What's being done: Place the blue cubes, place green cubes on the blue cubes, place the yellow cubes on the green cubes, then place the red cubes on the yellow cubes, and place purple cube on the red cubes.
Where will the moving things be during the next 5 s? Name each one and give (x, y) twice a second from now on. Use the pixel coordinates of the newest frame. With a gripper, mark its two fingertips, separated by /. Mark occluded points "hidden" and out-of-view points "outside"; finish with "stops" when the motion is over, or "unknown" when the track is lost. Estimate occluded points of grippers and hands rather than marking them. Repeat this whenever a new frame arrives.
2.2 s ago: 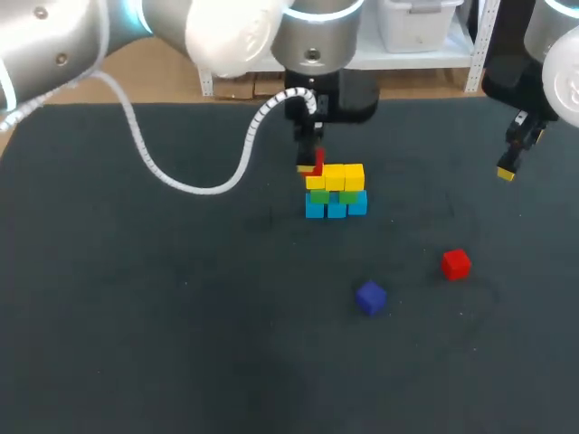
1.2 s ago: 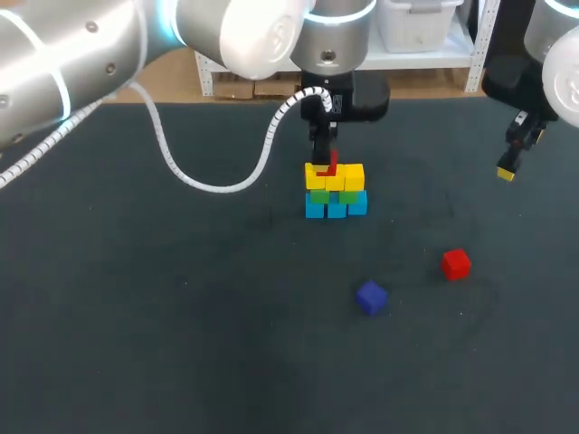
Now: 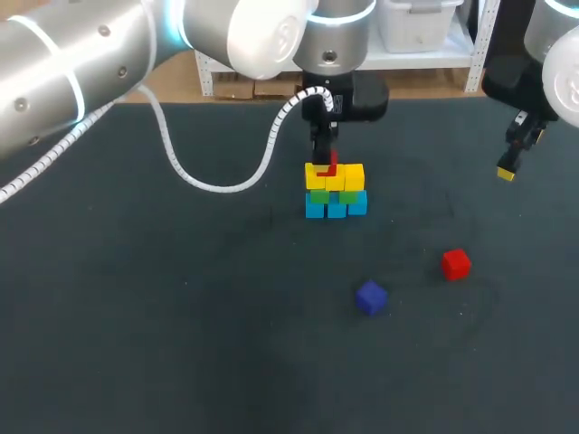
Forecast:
robot's left gripper: (321, 154)/(321, 168) (320, 153)/(320, 166) (320, 149)/(320, 172) (296, 124)/(302, 163) (240, 105)/(256, 148) (174, 115)/(199, 158) (120, 145)/(152, 184) (87, 156)/(124, 187) stops

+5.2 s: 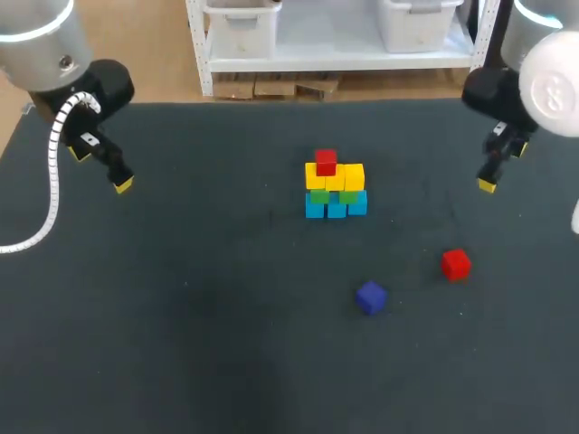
red cube: (456, 264) (456, 264) (456, 264) (456, 264) (457, 263) (447, 234) (435, 197) (421, 165) (392, 160) (370, 155) (357, 156)
robot's right gripper: (489, 189)/(514, 157) (467, 225)/(500, 196) (446, 257)/(485, 228) (442, 269)/(482, 246) (451, 273)/(469, 263) (442, 243)/(453, 231) (445, 209)/(447, 194) (425, 173)/(420, 158) (396, 168)/(391, 155) (375, 162)/(370, 149) (362, 163)/(357, 150)

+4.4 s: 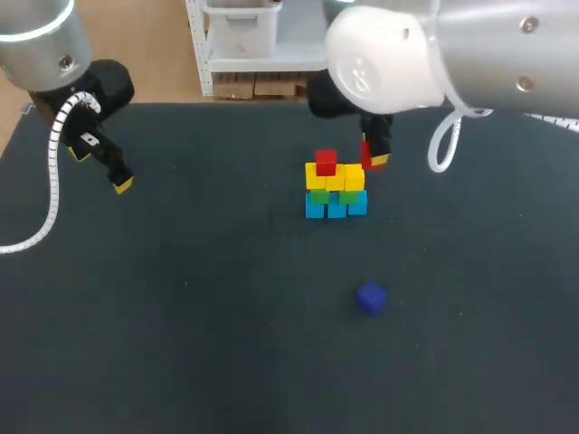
red cube: (373, 155) (358, 156) (352, 156) (350, 158) (349, 160) stops
robot's right gripper: (379, 162)/(374, 148) (364, 163)/(359, 149) (357, 163)/(352, 150) (354, 166)/(350, 153) (353, 168)/(349, 156) (354, 169)/(349, 157) (353, 169)/(348, 157) (352, 170)/(348, 157) (354, 180)/(342, 146) (349, 170)/(343, 152) (348, 169)/(342, 153)

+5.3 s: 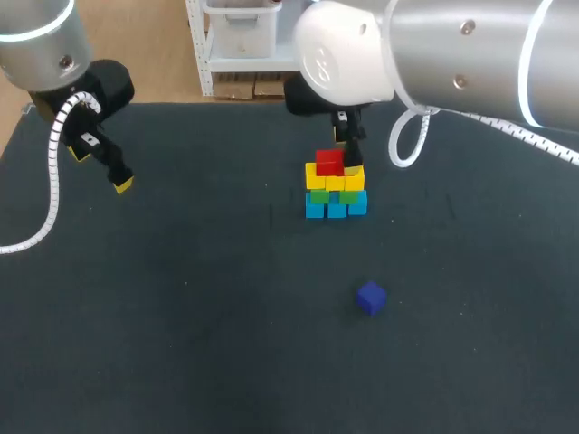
purple cube: (371, 297) (371, 297) (371, 297) (371, 297) (371, 297) (371, 297) (371, 297) (371, 295) (374, 287) (379, 265) (373, 222)
robot's right gripper: (351, 173)/(342, 143) (369, 167)/(361, 130) (390, 203)/(376, 163) (392, 248)/(374, 202) (386, 277)/(365, 227) (386, 302)/(360, 253) (386, 311)/(355, 267) (378, 306)/(355, 275) (377, 295)/(366, 280) (381, 272)/(373, 257) (379, 231)/(372, 215)

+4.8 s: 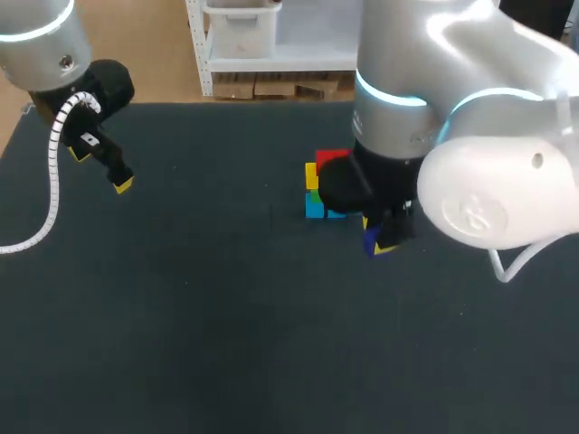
purple cube: (378, 241) (366, 193) (346, 157) (340, 151) (339, 151) stops
robot's right gripper: (380, 249)/(372, 232) (370, 201)/(363, 185) (347, 160)/(343, 145) (341, 153)/(338, 140) (341, 156)/(338, 144) (340, 160)/(337, 148) (339, 159)/(337, 147) stops

